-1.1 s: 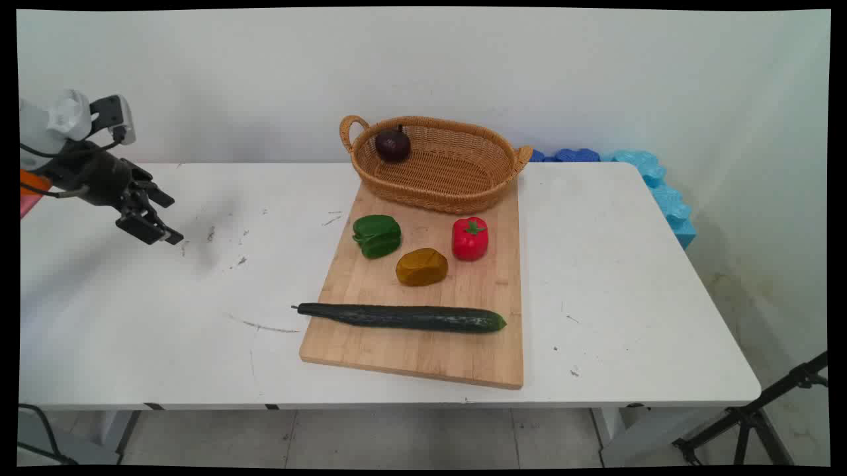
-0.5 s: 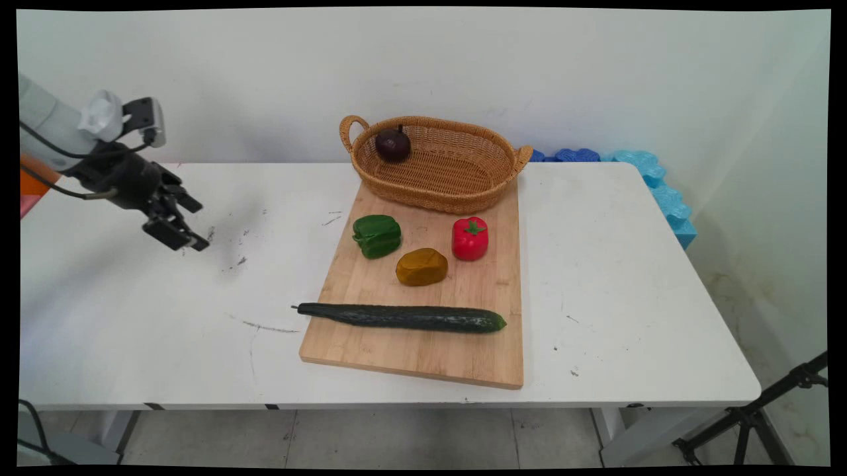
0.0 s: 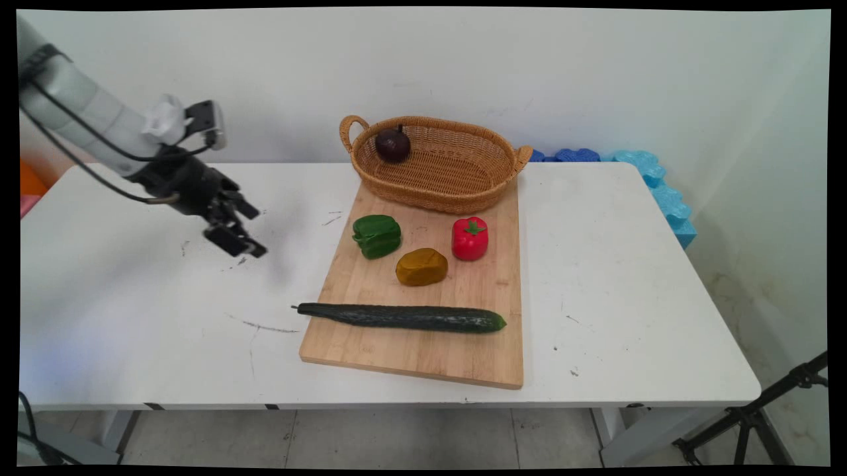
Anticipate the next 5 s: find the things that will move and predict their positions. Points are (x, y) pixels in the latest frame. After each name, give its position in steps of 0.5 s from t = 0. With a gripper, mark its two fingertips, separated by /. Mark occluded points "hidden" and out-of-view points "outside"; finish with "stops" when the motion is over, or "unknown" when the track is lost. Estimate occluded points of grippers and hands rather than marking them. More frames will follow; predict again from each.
yellow-brown potato: (422, 267) (422, 267) (422, 267) (423, 268) (423, 268) (426, 263) (432, 247) (439, 225) (447, 179) (452, 160) (455, 145)
black robot gripper: (263, 253)/(257, 214) (327, 254)/(318, 216) (386, 259)/(375, 221) (404, 268)/(393, 233) (421, 276)/(412, 245) (435, 276)/(427, 247) (443, 258)/(435, 231) (450, 234)/(442, 209) (457, 190)/(449, 165) (461, 170)/(453, 147) (464, 154)/(457, 133)

